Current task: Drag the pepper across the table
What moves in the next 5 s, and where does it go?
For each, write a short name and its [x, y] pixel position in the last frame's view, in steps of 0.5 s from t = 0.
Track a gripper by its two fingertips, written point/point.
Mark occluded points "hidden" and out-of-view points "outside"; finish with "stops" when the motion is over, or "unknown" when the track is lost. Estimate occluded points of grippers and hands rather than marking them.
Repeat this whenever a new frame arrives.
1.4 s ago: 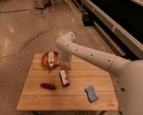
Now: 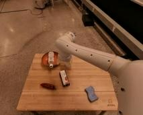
dark red pepper: [48, 86] [48, 86] [48, 86] [48, 86] [48, 86] [48, 86] [48, 86] [48, 86] [48, 87] [50, 87] [56, 87]
robot's right gripper: [69, 67]/[56, 64] [69, 67]/[56, 64] [69, 67]/[56, 64] [66, 68]/[54, 66] [60, 75]/[47, 76] [56, 81]/[44, 86] [55, 85]/[44, 92] [56, 86]/[45, 92] [53, 88]/[50, 89] [54, 90]/[53, 90] [60, 90]/[59, 90]

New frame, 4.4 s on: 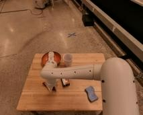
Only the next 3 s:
dark red pepper: [49, 87] [55, 87] [60, 87] [64, 87] [69, 87] [72, 87] [74, 88]
robot's right gripper: [53, 89]/[52, 90] [59, 90]/[58, 90] [63, 90]/[62, 90] [66, 89]/[65, 89] [71, 90]/[70, 90] [80, 91]/[74, 94] [85, 89]/[74, 95]

